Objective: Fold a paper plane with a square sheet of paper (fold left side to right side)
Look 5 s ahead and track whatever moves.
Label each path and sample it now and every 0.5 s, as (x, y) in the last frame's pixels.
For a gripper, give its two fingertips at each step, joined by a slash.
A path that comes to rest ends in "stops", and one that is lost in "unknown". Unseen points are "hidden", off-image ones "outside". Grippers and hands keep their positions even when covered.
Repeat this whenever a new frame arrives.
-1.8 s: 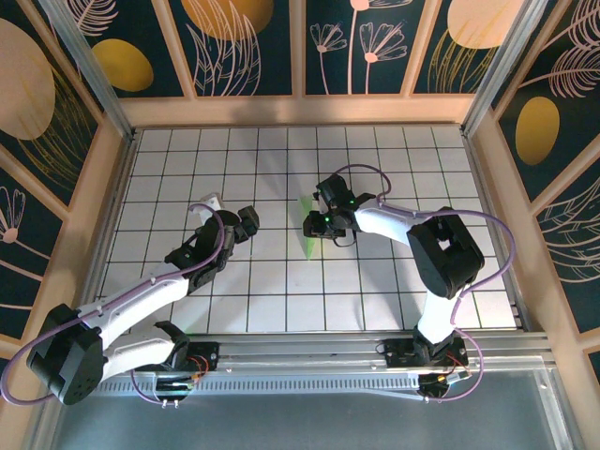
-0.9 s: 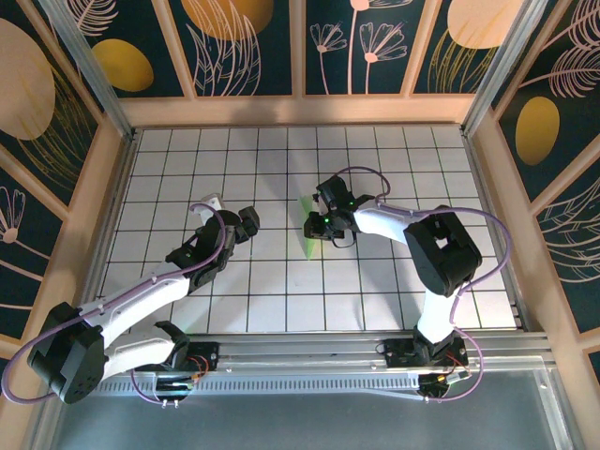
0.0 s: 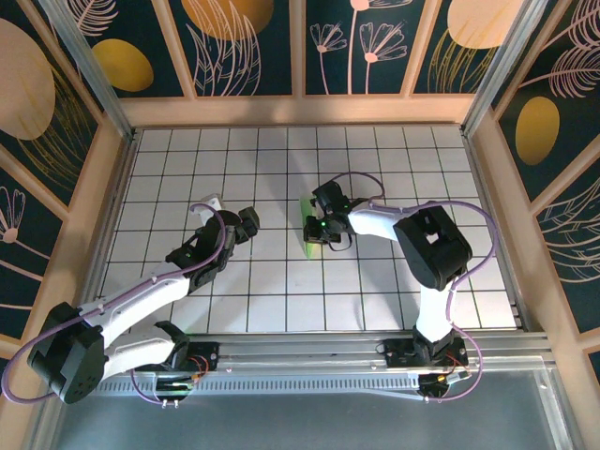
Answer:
green paper plane: (309, 225) (325, 194) (323, 192) (323, 191) (323, 191) (326, 190) stops
robot's left gripper: (217, 224)/(247, 212) (232, 218)/(261, 210) (250, 211)/(279, 212) (250, 213)/(279, 214) (250, 214)/(279, 214) (243, 212)/(274, 211) (244, 211)/(275, 210) stops
robot's right gripper: (307, 239)/(308, 239) (324, 210)/(325, 210) (323, 203)/(323, 203) (323, 204)/(324, 204) (322, 204)/(328, 204) (322, 203)/(332, 204) (325, 203)/(333, 204) (327, 204)/(335, 204) (328, 204)/(336, 204) (325, 203)/(334, 203) (324, 204)/(331, 204)

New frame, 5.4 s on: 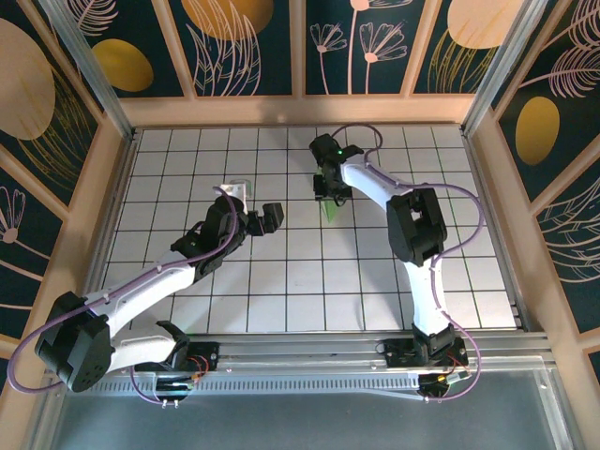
robot's left gripper: (245, 207)/(276, 205) (224, 197)/(257, 191) (195, 195)/(229, 182) (181, 196)/(217, 182) (186, 196)/(223, 185) (187, 192)/(224, 181) (184, 193)/(220, 181) (173, 205)/(210, 194) (165, 216)/(201, 207) (154, 212)/(189, 204) (158, 208)/(192, 201)
robot's right gripper: (323, 198)/(333, 198) (330, 178)/(352, 178) (370, 196)/(403, 200) (395, 209)/(428, 213) (401, 209)/(432, 214) (401, 210)/(433, 213) (407, 200)/(438, 204) stops

